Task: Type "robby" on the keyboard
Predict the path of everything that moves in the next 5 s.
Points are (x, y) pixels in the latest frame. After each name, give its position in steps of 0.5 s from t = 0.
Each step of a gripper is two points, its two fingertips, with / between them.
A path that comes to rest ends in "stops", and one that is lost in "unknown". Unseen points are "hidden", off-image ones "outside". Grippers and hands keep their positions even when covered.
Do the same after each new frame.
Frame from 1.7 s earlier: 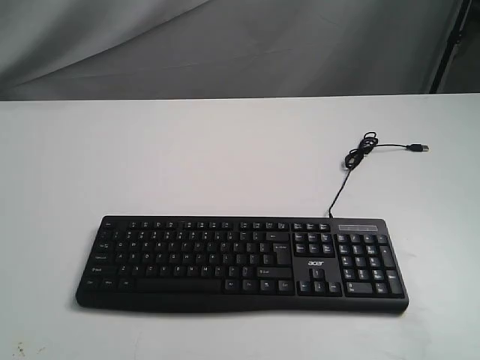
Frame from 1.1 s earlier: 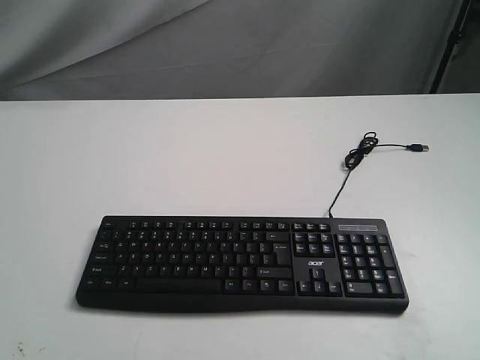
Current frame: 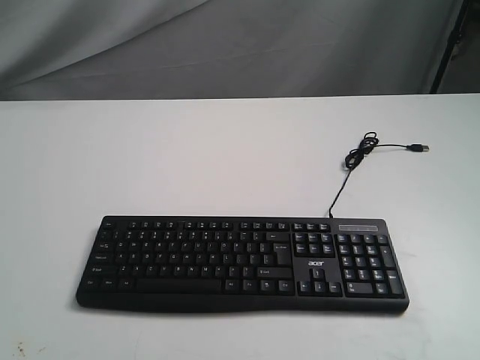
robot's right gripper: outside (428, 0)/(428, 0) (260, 21)/(260, 21) (201, 60)/(201, 60) (159, 102)/(159, 102) (140, 207)/(140, 207) (135, 228)/(135, 228) (139, 235)/(139, 235) (147, 228)/(147, 228) (149, 228)/(149, 228) (154, 240)/(154, 240)

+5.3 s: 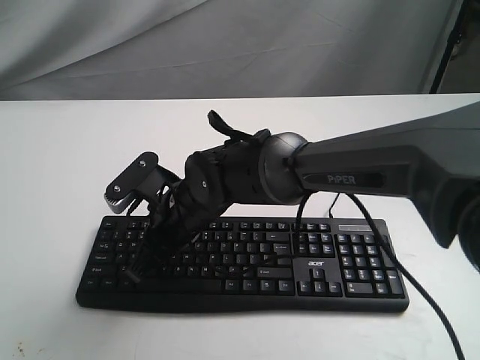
robot's right gripper: (155, 241)/(155, 241) (154, 240)/(154, 240) (136, 190)/(136, 190) (223, 210)/(223, 210) (217, 221)/(217, 221) (215, 218)/(215, 218) (219, 233)/(219, 233) (221, 240)/(221, 240) (213, 207)/(213, 207) (163, 241)/(163, 241) (167, 261)/(167, 261)

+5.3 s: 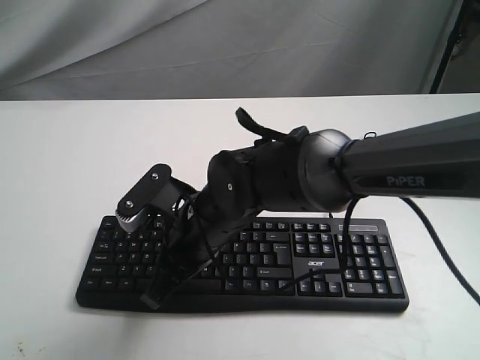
robot's right gripper: (168, 263)/(168, 263) (167, 259)/(167, 259) (168, 257)/(168, 257) (171, 263)/(171, 263) (166, 250)/(166, 250) (173, 267)/(173, 267) (167, 252)/(167, 252) (167, 224)/(167, 224) (181, 221)/(181, 221) (183, 238)/(183, 238) (182, 238)/(182, 238)

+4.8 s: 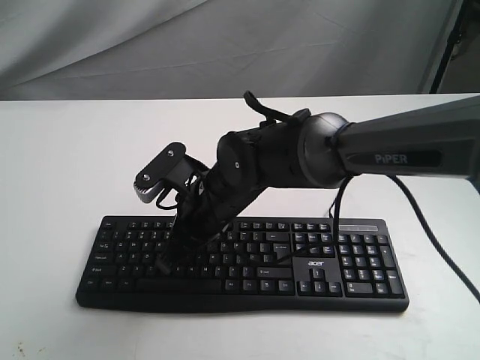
robot's right gripper: (181, 235)/(181, 235) (182, 239)/(182, 239) (176, 228)/(176, 228) (213, 145)/(213, 145) (325, 88)/(325, 88) outside outside outside outside outside outside

